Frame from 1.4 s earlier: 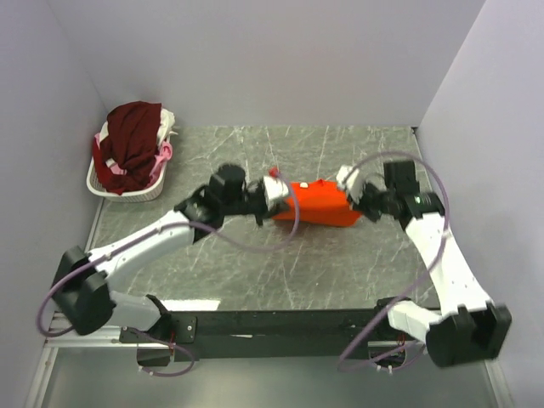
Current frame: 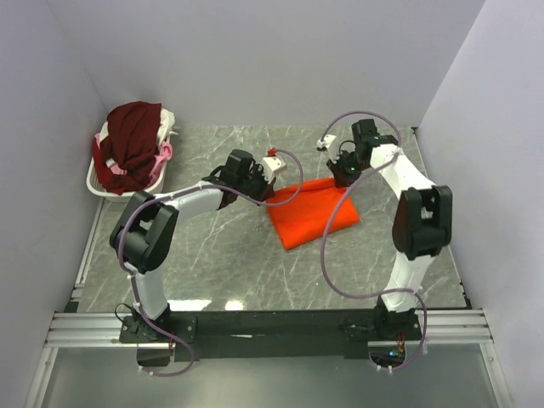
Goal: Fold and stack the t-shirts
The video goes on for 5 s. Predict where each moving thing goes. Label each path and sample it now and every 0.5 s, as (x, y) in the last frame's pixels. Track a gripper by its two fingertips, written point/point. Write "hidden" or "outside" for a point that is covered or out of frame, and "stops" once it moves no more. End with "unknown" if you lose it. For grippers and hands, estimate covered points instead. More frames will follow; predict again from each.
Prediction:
orange t-shirt: (311, 212) (307, 210) (303, 209) (303, 209) (305, 209) (306, 208) (302, 206) (301, 206) (309, 203) (357, 183) (390, 172)
robot's left gripper: (274, 195)/(274, 195) (271, 193)/(271, 193) (235, 189)/(257, 195) (289, 197)/(289, 197) (296, 233)/(296, 233) (296, 233)/(296, 233) (275, 192)/(292, 199) (210, 195)/(236, 204) (205, 199)/(231, 209) stops
robot's right gripper: (338, 185)/(338, 185) (333, 184)/(334, 183) (333, 181)/(344, 174) (331, 206)/(331, 206) (332, 216)/(332, 216) (351, 206)/(351, 206) (342, 186)/(351, 185) (324, 195)/(335, 194) (323, 200)/(323, 200) (382, 171)/(382, 171) (418, 158)/(430, 155)

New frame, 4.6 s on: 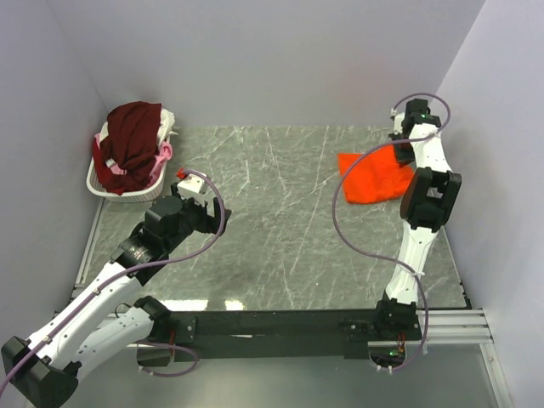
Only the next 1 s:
orange t-shirt: (378, 174) (394, 172) (394, 172)
robot's left gripper: (204, 201)/(230, 210) (204, 201)/(230, 211) (173, 193)/(202, 191)
robot's right gripper: (401, 166)/(401, 166) (418, 157)/(432, 153) (379, 175)/(397, 168)

